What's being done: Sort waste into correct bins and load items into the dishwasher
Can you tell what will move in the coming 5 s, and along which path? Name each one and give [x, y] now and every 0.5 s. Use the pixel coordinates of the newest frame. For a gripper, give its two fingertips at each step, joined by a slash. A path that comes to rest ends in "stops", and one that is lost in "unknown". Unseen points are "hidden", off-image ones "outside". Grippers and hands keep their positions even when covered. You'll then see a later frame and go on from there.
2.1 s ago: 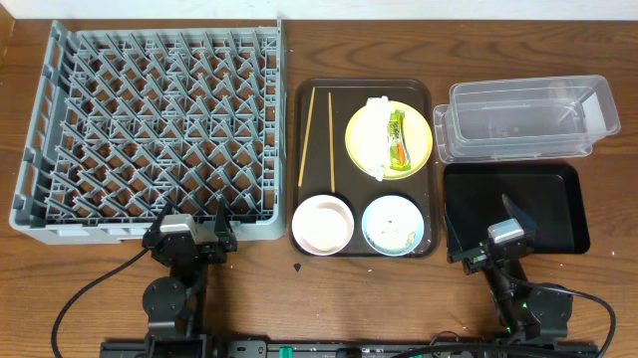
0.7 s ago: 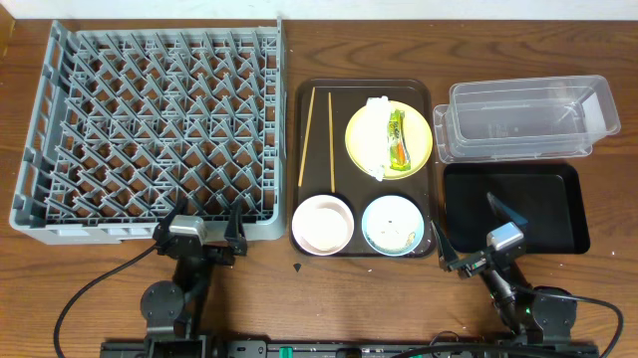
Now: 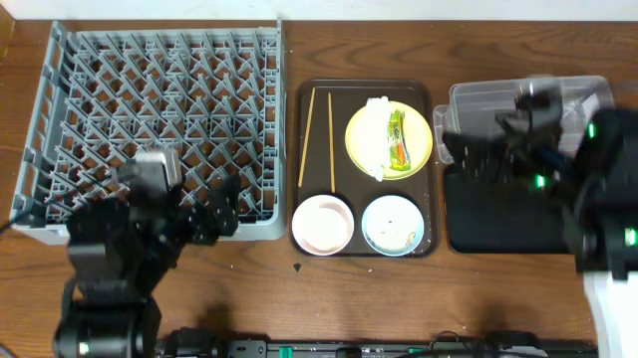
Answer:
white paper napkin: [375, 137] [375, 137] [375, 137] [375, 137] [399, 101] [500, 125] [506, 124] stops
green and orange snack wrapper: [398, 140] [398, 140] hidden hidden [393, 143] [393, 143] [393, 143] [414, 137] [500, 115] [499, 120] [498, 121]
robot's left gripper: [185, 174]/[236, 176] [198, 184]/[245, 182] [171, 209]/[221, 197] [167, 212]/[217, 199] [166, 212]/[217, 199] [166, 212]/[217, 199] [166, 212]/[217, 199] [166, 212]/[217, 199] [166, 212]/[217, 199] [156, 213]/[208, 198] [164, 210]/[214, 196]
robot's right gripper: [445, 134]/[493, 117] [369, 183]/[397, 174] [340, 193]/[363, 185] [364, 153]/[385, 152] [404, 121]/[404, 121] [489, 104]/[506, 115] [382, 133]/[414, 133] [400, 150]/[400, 150] [509, 101]/[520, 113] [391, 171]/[414, 170] [341, 224]/[354, 218]

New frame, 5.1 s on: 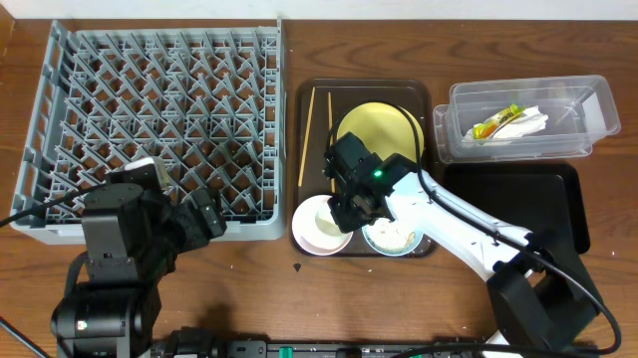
white cup: [325, 223] [346, 172] [340, 152] [316, 153] [292, 153] [183, 185] [151, 203] hidden hidden hidden hidden
robot's left gripper: [166, 207]/[215, 192] [233, 168]/[268, 161] [298, 176]/[307, 178] [306, 182]/[310, 185] [277, 166]/[286, 162] [148, 214]/[166, 190] [141, 226]/[167, 193] [145, 201]/[172, 170] [185, 196]/[226, 192] [192, 202]/[232, 199] [192, 203]/[233, 199]
robot's right gripper: [344, 218]/[348, 216] [385, 139]/[385, 139] [329, 159]/[329, 159] [316, 158]/[318, 153] [358, 148]/[368, 140] [352, 186]/[374, 175] [343, 194]/[365, 181] [352, 189]/[376, 179] [366, 216]/[383, 213] [358, 214]/[375, 215] [362, 211]/[378, 214]

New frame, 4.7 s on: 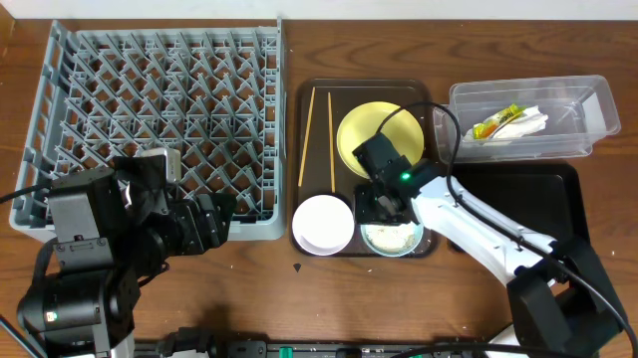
light blue bowl: [393, 226] [400, 227] [417, 212] [415, 210] [415, 210] [416, 211] [444, 201] [472, 190] [500, 180] stops
rice and food scraps: [393, 233] [400, 233] [417, 219] [415, 217] [415, 217] [416, 218] [446, 219] [476, 220] [505, 221] stops
robot's right gripper: [357, 213]/[374, 214] [369, 214]/[374, 215] [388, 208]/[388, 208] [380, 207]/[387, 207] [385, 209]/[387, 209] [388, 213]/[388, 213] [403, 173]/[403, 173] [469, 168]/[469, 168] [498, 170]/[498, 170] stops

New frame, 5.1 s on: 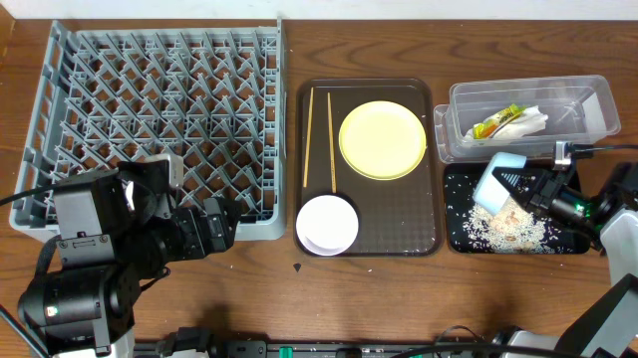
light blue bowl: [499, 183] [497, 186] [461, 200] [425, 213] [407, 218] stops
wooden chopstick: [331, 142] [331, 142] [331, 142] [331, 142] [331, 142] [331, 142] [331, 142] [331, 142] [330, 144] [323, 147] [272, 124]
robot's left gripper: [189, 213]/[238, 207] [189, 213]/[238, 208] [189, 214]/[238, 208] [190, 213]/[238, 207] [194, 206]/[238, 200] [258, 147]/[300, 151] [310, 144]/[334, 148] [318, 158]/[334, 161] [329, 158]/[335, 159] [319, 160]/[321, 160] [270, 129]/[272, 129]
robot's right gripper: [495, 171]/[495, 171] [492, 173]/[492, 173] [480, 176]/[480, 176] [409, 216]/[409, 216] [381, 223]/[384, 223] [397, 171]/[426, 169] [432, 164]/[447, 166] [429, 166]/[442, 168] [431, 169]/[441, 171] [433, 172]/[440, 174] [433, 174]/[440, 176]

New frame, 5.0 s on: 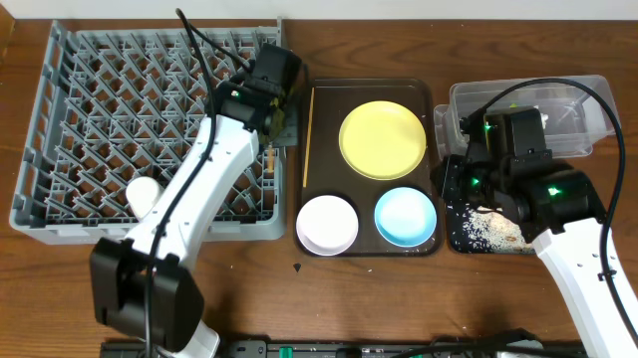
wooden chopstick: [272, 124] [272, 163] stops
wooden chopstick: [308, 137] [308, 137] [308, 137] [308, 137] [321, 140] [324, 138] [302, 145] [268, 159] [261, 162] stops
robot's left gripper: [270, 129]/[272, 129] [258, 146]/[266, 146] [318, 127]/[336, 131] [302, 138]/[318, 142] [319, 146]/[333, 149] [325, 152]/[326, 152] [282, 122]/[285, 122] [264, 147]/[274, 148] [275, 141]/[302, 144] [341, 174]/[370, 185] [380, 208]/[392, 214]
robot's right gripper: [433, 174]/[440, 176] [433, 174]/[440, 176] [433, 174]/[440, 176] [433, 174]/[440, 176] [433, 174]/[440, 176] [433, 174]/[440, 176] [433, 174]/[440, 176] [433, 173]/[440, 174] [430, 174]/[443, 176] [486, 175]/[517, 197] [501, 177]/[530, 203]

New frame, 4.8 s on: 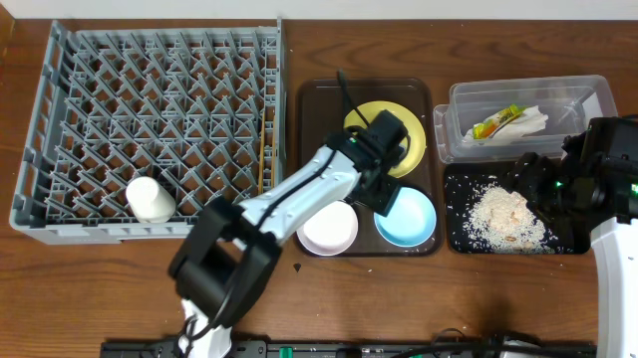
light blue bowl: [406, 217] hidden hidden hidden hidden [221, 137] [223, 141] stops
pale pink bowl: [327, 225] [327, 225] [327, 225] [327, 225] [327, 225] [327, 225] [327, 225] [328, 225] [360, 225] [380, 225] [375, 226]
robot's left gripper: [364, 192]/[389, 204] [383, 216]/[384, 217] [260, 131]/[262, 131] [170, 111]/[171, 111] [175, 112]/[176, 113] [215, 117]/[232, 127] [287, 146]/[309, 152] [336, 221]/[337, 222] [389, 239]/[394, 241] [339, 211]/[364, 218] [350, 226]/[352, 226]

